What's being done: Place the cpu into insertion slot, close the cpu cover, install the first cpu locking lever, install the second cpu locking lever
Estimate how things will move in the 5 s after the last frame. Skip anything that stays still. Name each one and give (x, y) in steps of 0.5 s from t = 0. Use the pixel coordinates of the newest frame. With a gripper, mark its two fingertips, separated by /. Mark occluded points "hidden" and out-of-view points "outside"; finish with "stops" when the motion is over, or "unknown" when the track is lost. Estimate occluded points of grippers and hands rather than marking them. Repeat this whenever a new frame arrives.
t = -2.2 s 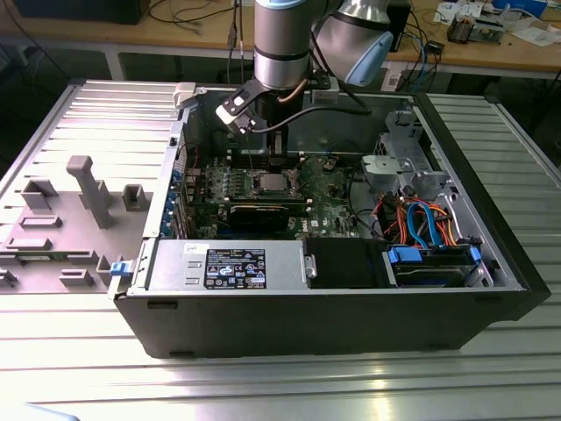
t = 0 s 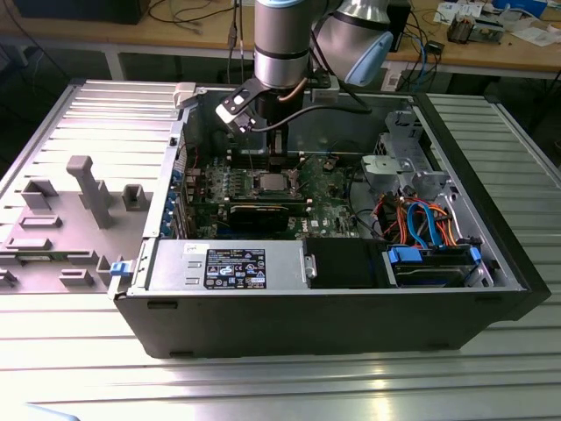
gripper: (275, 171)/(275, 170) (275, 168)/(275, 168) (275, 166)/(275, 165) (275, 164)/(275, 164) (275, 164)/(275, 164) (275, 164)/(275, 164) (275, 162)/(275, 162) stops

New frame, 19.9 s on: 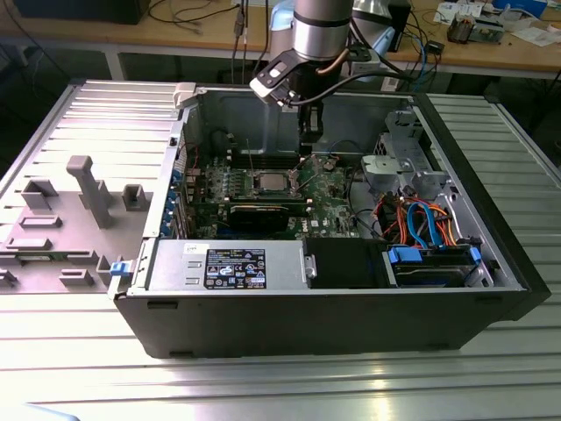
gripper: (304, 153)/(304, 153) (308, 153)/(308, 153) (313, 154)/(313, 154) (318, 155)/(318, 154) (324, 156)/(324, 156) (326, 158)/(326, 158) (327, 160)/(327, 160) (327, 162)/(327, 162) (326, 163)/(326, 163) (323, 163)/(323, 163) (320, 163)/(320, 163)

